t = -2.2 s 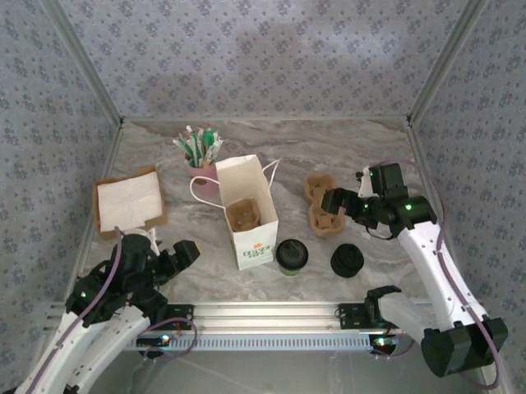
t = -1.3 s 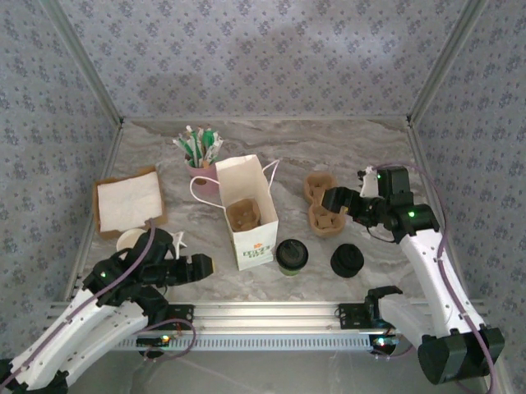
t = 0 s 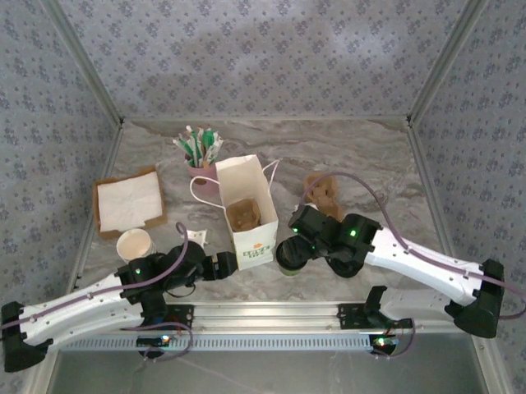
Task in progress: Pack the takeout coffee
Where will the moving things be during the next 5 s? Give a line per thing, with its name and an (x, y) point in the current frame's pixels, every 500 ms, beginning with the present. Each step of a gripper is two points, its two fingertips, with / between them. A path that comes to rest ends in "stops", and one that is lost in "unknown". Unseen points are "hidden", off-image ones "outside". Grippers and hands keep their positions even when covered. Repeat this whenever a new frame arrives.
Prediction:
green coffee cup with black lid: (291, 258) (291, 258) (291, 258) (291, 258) (292, 259) (293, 259) (297, 260) (315, 264) (319, 265) stops
robot's left gripper: (216, 263)/(236, 260) (211, 254)/(232, 249) (213, 253)/(233, 248) (212, 252)/(232, 247) (211, 252)/(232, 247) (210, 253)/(231, 248) (210, 253)/(230, 248) (210, 253)/(230, 248) (206, 256)/(230, 250) (198, 253)/(223, 248) (196, 254)/(221, 248)
robot's right gripper: (292, 249)/(316, 241) (286, 252)/(309, 242) (280, 256)/(303, 243) (277, 256)/(300, 243) (279, 257)/(304, 243) (281, 259)/(304, 247) (286, 258)/(307, 248) (304, 259)/(328, 252) (312, 258)/(345, 254) (309, 250)/(342, 247) (305, 257)/(335, 251)

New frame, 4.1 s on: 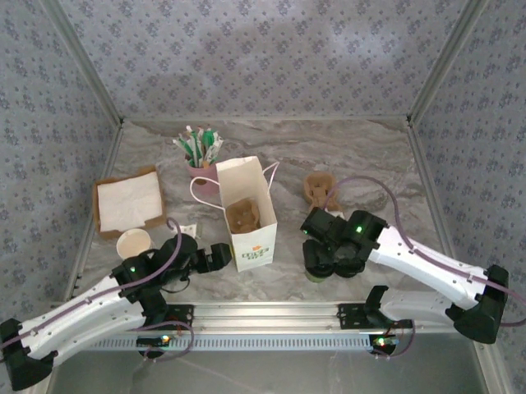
green coffee cup with black lid: (319, 265) (319, 265) (319, 265) (319, 265) (319, 265) (319, 265) (319, 265) (321, 263) (333, 236) (336, 206) (307, 205)
robot's left gripper: (204, 256)/(229, 250) (197, 254)/(222, 248) (196, 254)/(221, 248) (196, 255)/(220, 249) (196, 255)/(220, 249) (196, 255)/(221, 250) (195, 255)/(220, 250) (184, 244)/(210, 238) (179, 179)/(213, 176) (214, 139)/(243, 134) (229, 153)/(254, 146)
robot's right gripper: (313, 256)/(347, 253) (309, 251)/(340, 248) (305, 258)/(334, 252) (305, 260)/(334, 254) (307, 264)/(335, 257) (308, 264)/(335, 258) (309, 264)/(334, 258) (314, 263)/(336, 257) (332, 239)/(356, 236) (338, 211)/(363, 206) (325, 206)/(345, 200)

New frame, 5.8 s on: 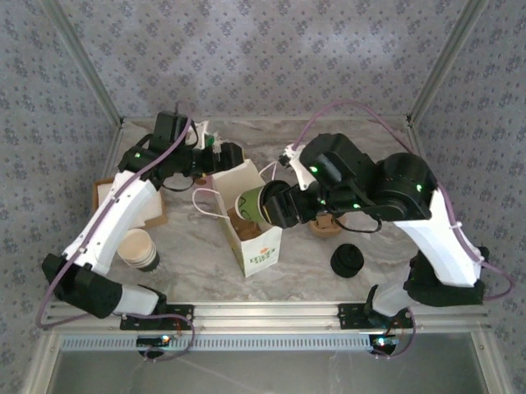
green coffee cup with black lid: (261, 204) (247, 204) (241, 205) (247, 212) (252, 221) (253, 228) (255, 230) (257, 233) (259, 234) hidden hidden
white paper bag with handles: (247, 218) (247, 220) (247, 221) (247, 221) (247, 221) (247, 221) (248, 222) (250, 224) (253, 225) stops
robot's left gripper: (219, 167)/(243, 159) (210, 172)/(233, 164) (187, 162)/(210, 151) (189, 173)/(208, 165) (190, 179)/(206, 173) (190, 180)/(207, 174) (193, 182)/(209, 176) (196, 184)/(212, 178) (197, 186)/(214, 181) (194, 186)/(211, 180) (173, 202)/(191, 195)
robot's right gripper: (271, 209)/(293, 197) (247, 206)/(270, 193) (242, 210)/(264, 197) (247, 213)/(269, 200) (247, 221)/(268, 208) (250, 230)/(271, 217) (251, 234)/(270, 220) (250, 232)/(270, 219) (251, 236)/(269, 223) (259, 242)/(278, 228) (259, 243)/(278, 228)

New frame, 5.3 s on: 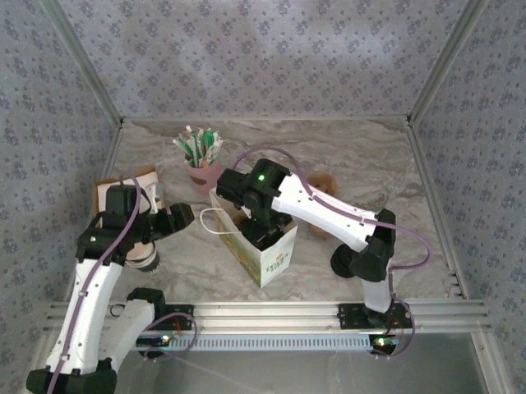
robot's left gripper: (175, 222)/(192, 214) (187, 246)/(209, 235) stops

